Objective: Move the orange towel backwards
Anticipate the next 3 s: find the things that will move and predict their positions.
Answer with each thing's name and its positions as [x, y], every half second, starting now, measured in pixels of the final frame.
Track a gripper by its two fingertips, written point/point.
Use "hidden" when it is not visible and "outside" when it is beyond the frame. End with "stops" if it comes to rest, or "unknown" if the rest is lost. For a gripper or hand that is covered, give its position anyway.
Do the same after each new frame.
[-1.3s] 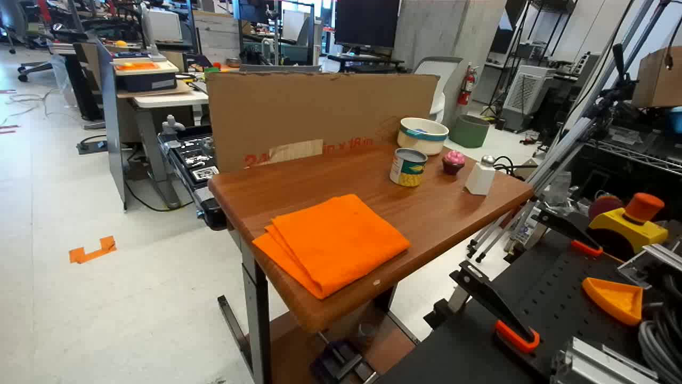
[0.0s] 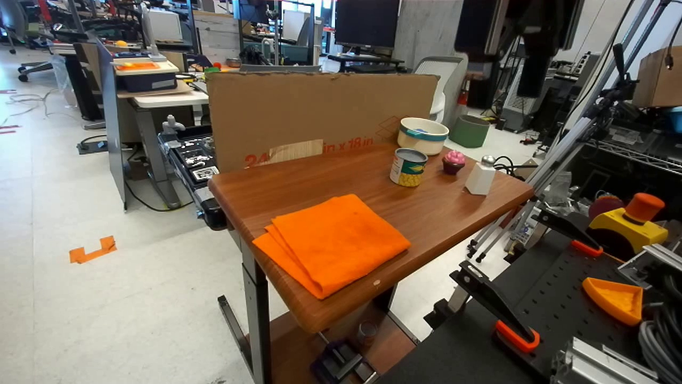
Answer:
folded orange towel: [331, 243] [331, 243] [331, 243] [318, 227] [305, 211] [298, 202] [297, 197]
black robot gripper: [482, 107]/[526, 96] [473, 172]/[497, 159] [402, 208]/[436, 192] [357, 209]/[395, 193] [313, 210]/[355, 195] [292, 205]/[337, 191] [287, 196]/[334, 185]

